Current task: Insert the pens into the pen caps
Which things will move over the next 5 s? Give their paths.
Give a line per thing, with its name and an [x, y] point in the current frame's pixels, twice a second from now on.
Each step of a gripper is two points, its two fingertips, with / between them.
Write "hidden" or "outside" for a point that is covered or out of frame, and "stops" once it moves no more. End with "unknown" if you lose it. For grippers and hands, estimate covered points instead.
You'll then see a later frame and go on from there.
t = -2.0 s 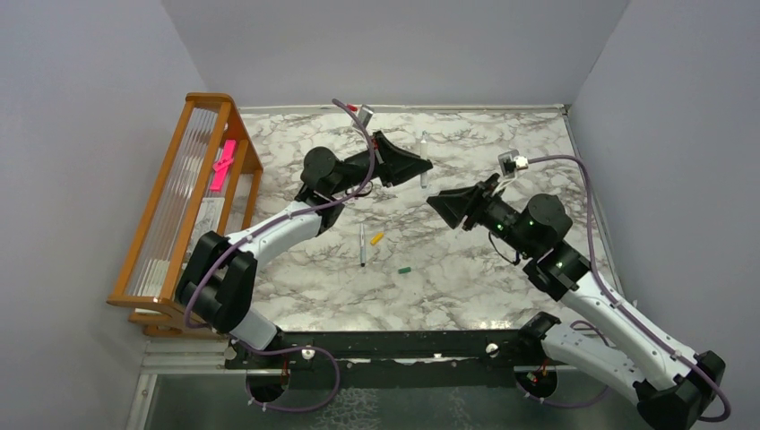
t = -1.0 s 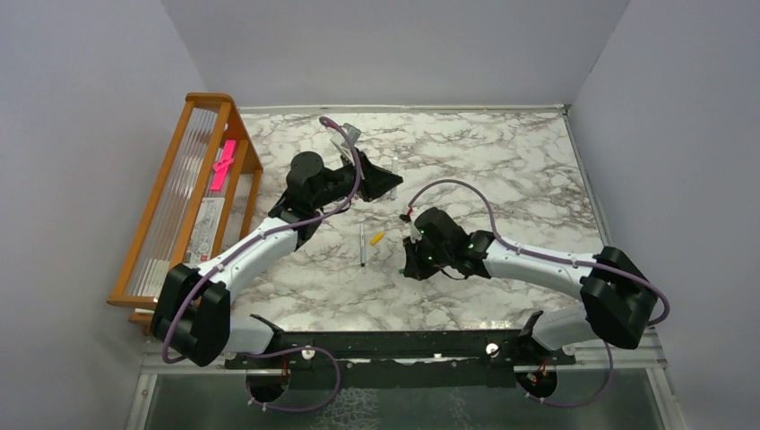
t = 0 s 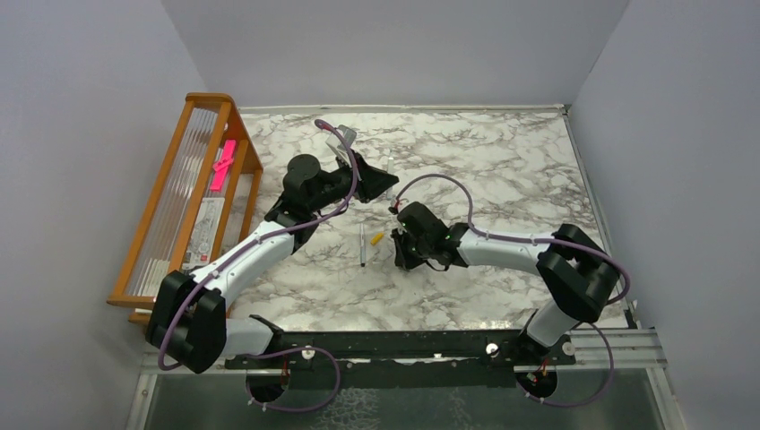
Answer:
white pen: [389, 177] [388, 177] [388, 177] [388, 177] [388, 177] [388, 177] [384, 170] [397, 180] [412, 192] [420, 192] [422, 195]
robot's left gripper: [396, 176]/[398, 177] [395, 175]/[397, 176] [395, 176]/[397, 177] [395, 176]/[397, 177] [395, 176]/[397, 177] [395, 176]/[396, 177] [385, 165]/[387, 166] [398, 175]/[400, 175] [421, 195]/[422, 196] [427, 195]/[428, 196] [429, 199]/[431, 200]
robot's right gripper: [396, 263]/[397, 262] [389, 252]/[400, 245] [393, 270]/[407, 259] [394, 272]/[405, 262] [395, 269]/[402, 264] [399, 268]/[401, 267] [415, 237]/[418, 236] [422, 190]/[425, 190] [427, 163]/[431, 162] [428, 158]/[431, 158] [434, 152]/[437, 152]

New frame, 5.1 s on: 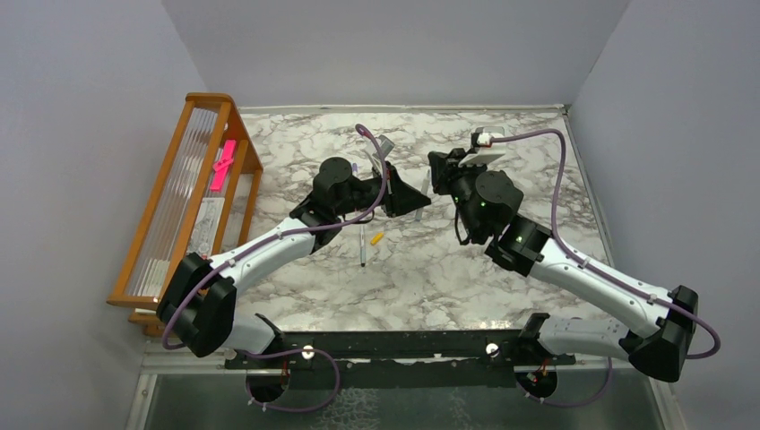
robot's right gripper: [432, 152]/[436, 152] [427, 155]/[430, 155] [432, 152]/[435, 152] [431, 152]/[434, 152] [429, 156]/[432, 156] [430, 160]/[433, 160] [429, 160]/[433, 160] [429, 160]/[437, 160] [433, 158]/[448, 158] [453, 127]/[467, 126] [427, 157]/[437, 149]

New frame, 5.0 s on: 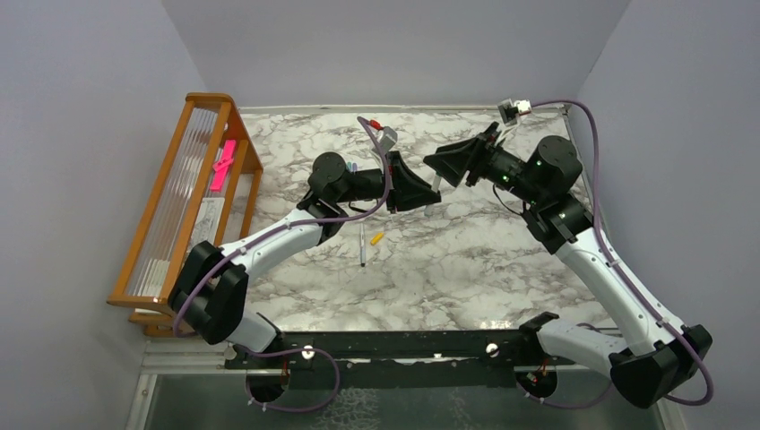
white pen: [433, 189] [433, 186] [432, 183] [430, 184] [426, 186] [422, 187] [425, 190] [430, 193] [433, 192] [432, 187] [421, 160]
green pen cap: hidden hidden [436, 159] [435, 161] [432, 163] [430, 166] [434, 169] [440, 172] [444, 172] [443, 167] [428, 137]
robot's left gripper: [441, 194]/[441, 196] [440, 186]/[441, 188] [439, 185]/[440, 187] [435, 185]/[435, 187] [428, 186]/[427, 188] [427, 191]/[426, 192] [428, 195]/[428, 197] [436, 199]/[436, 201] [438, 195]/[437, 197] [438, 194]/[437, 196] [426, 159]/[426, 160]
robot's right gripper: [427, 157]/[437, 149] [428, 158]/[437, 152] [433, 156]/[435, 154] [432, 156]/[434, 154] [428, 159]/[430, 157] [427, 166]/[428, 164] [430, 174]/[431, 172] [435, 178]/[436, 176] [439, 176]/[440, 174] [439, 178]/[441, 177] [440, 210]/[451, 208]

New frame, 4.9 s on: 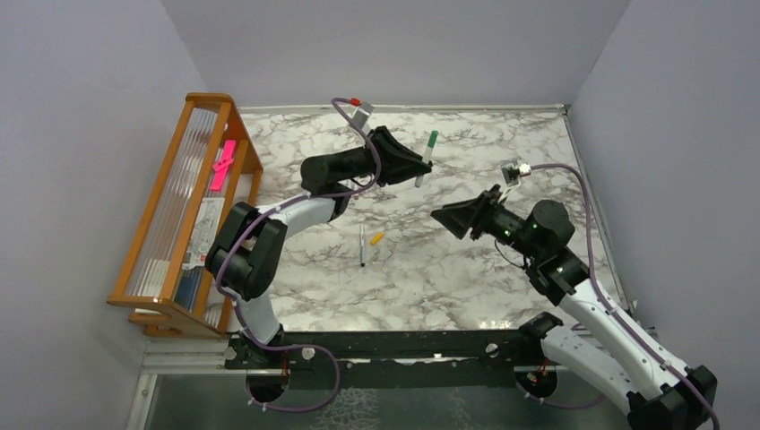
white pen: [425, 162] [405, 151] [379, 179] hidden hidden [365, 181] stops
green pen cap: [432, 139] [408, 128] [381, 163] hidden hidden hidden [365, 166] [365, 166] [365, 166] [365, 166] hidden
light gray pen with dark end: [362, 245] [362, 245] [362, 245] [362, 245] [362, 245] [362, 245] [362, 245] [365, 244] [373, 239] [396, 216] [417, 192]
robot's left gripper: [432, 164]/[432, 165] [408, 151]/[410, 151] [374, 183]/[377, 183] [366, 179]/[369, 180] [362, 180]/[369, 180] [359, 156]/[377, 156] [308, 194]/[337, 186] [298, 193]/[326, 181] [303, 192]/[331, 182] [364, 179]/[379, 179] [412, 192]/[417, 205]
robot's right gripper: [434, 210]/[444, 205] [444, 211]/[457, 211] [441, 226]/[454, 226] [441, 230]/[453, 230] [440, 232]/[452, 233] [421, 248]/[432, 246] [354, 231]/[371, 225] [359, 236]/[369, 232] [363, 237]/[365, 236] [399, 195]/[400, 195] [425, 172]/[426, 171]

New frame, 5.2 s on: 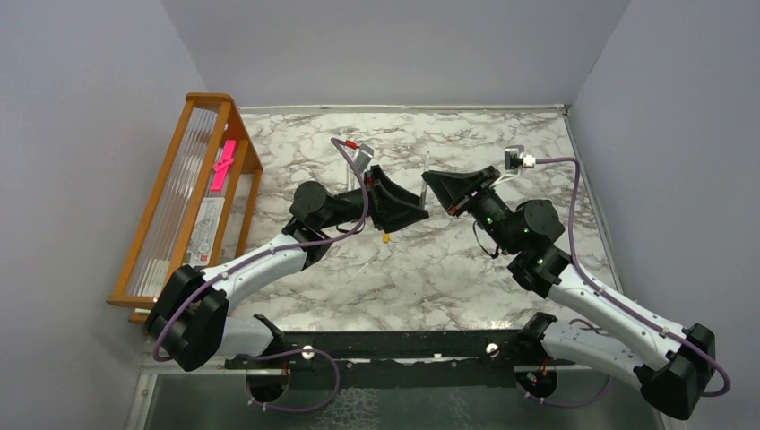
light gray pen with dark end: [425, 183] [430, 190] [435, 192] [436, 205] [435, 210] [414, 197] [375, 173] [360, 175] [353, 176] stops
robot's left gripper: [426, 201]/[428, 211] [432, 204]/[432, 205] [437, 204]/[437, 205] [439, 215]/[440, 224] [441, 198]/[443, 214] [445, 209]/[445, 210] [381, 169]/[381, 169] [368, 168]/[369, 168] [358, 168]/[359, 168] stops
robot's right gripper: [425, 172]/[426, 172] [428, 179]/[431, 177] [428, 180]/[436, 175] [431, 181]/[433, 180] [430, 183]/[432, 182] [428, 189]/[434, 186] [415, 209]/[431, 203] [387, 232]/[406, 227] [381, 235]/[395, 231] [382, 230]/[393, 227] [385, 232]/[389, 230]

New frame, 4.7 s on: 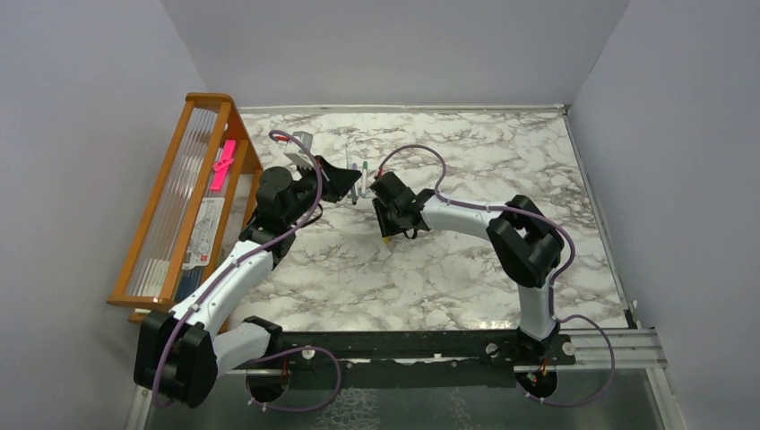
light gray pen with dark end: [352, 177] [352, 177] [386, 195] [421, 213] [432, 215] [433, 215] [433, 215] [432, 213] [434, 211] stops
yellow pen cap: [387, 236] [393, 238] [418, 206] [440, 179] [445, 176] [445, 177] [442, 179] [440, 183] [442, 187] [451, 184] hidden
robot's left gripper: [358, 171]/[359, 171] [358, 172]/[359, 172] [388, 186]/[388, 186] [434, 214]/[435, 214] [443, 216]/[444, 216] [443, 215]/[444, 216] [443, 215]/[444, 216] [442, 212]/[443, 212] [444, 210]/[444, 211] [447, 210]/[448, 211] [449, 214]/[450, 215]
robot's right gripper: [382, 232]/[393, 229] [386, 232]/[388, 231] [416, 193]/[418, 193] [450, 164]/[451, 164] [451, 163]/[452, 163] [450, 164]/[452, 164] [444, 168]/[446, 168] [441, 172]/[442, 172] [445, 179]/[448, 179] [447, 185]/[460, 181] [437, 180]/[449, 176]

